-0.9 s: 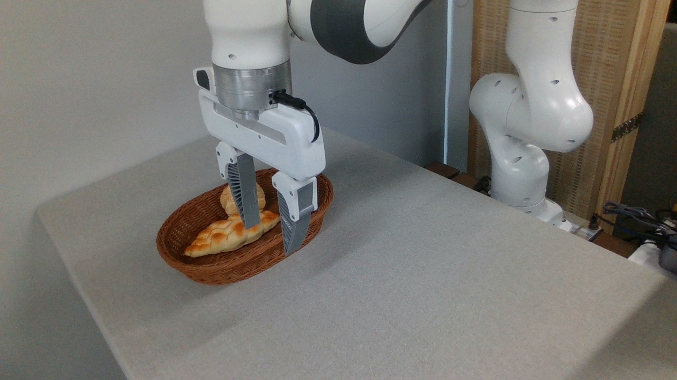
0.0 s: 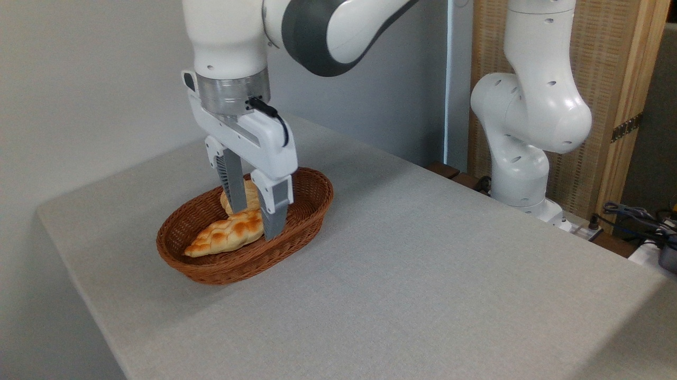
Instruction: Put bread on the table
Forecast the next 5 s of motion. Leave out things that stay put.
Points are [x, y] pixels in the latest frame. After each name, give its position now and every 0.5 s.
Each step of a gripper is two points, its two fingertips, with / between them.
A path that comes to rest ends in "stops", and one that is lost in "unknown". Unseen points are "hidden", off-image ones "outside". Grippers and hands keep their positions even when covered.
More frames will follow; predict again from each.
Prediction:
round knotted bread roll: [243, 201] [243, 201] [243, 201] [243, 201] [243, 201] [243, 201] [234, 193] [246, 207] [276, 244] [289, 267] [293, 276]
robot gripper: [239, 211]/[271, 239] [231, 182]/[249, 203] [237, 184]/[250, 202] [242, 190]/[253, 207] [245, 194]/[252, 205] [245, 196]/[251, 204] [236, 186]/[242, 193] [246, 197]/[256, 207] [271, 230]/[286, 243] [275, 242]/[294, 258] [255, 225]/[283, 250]

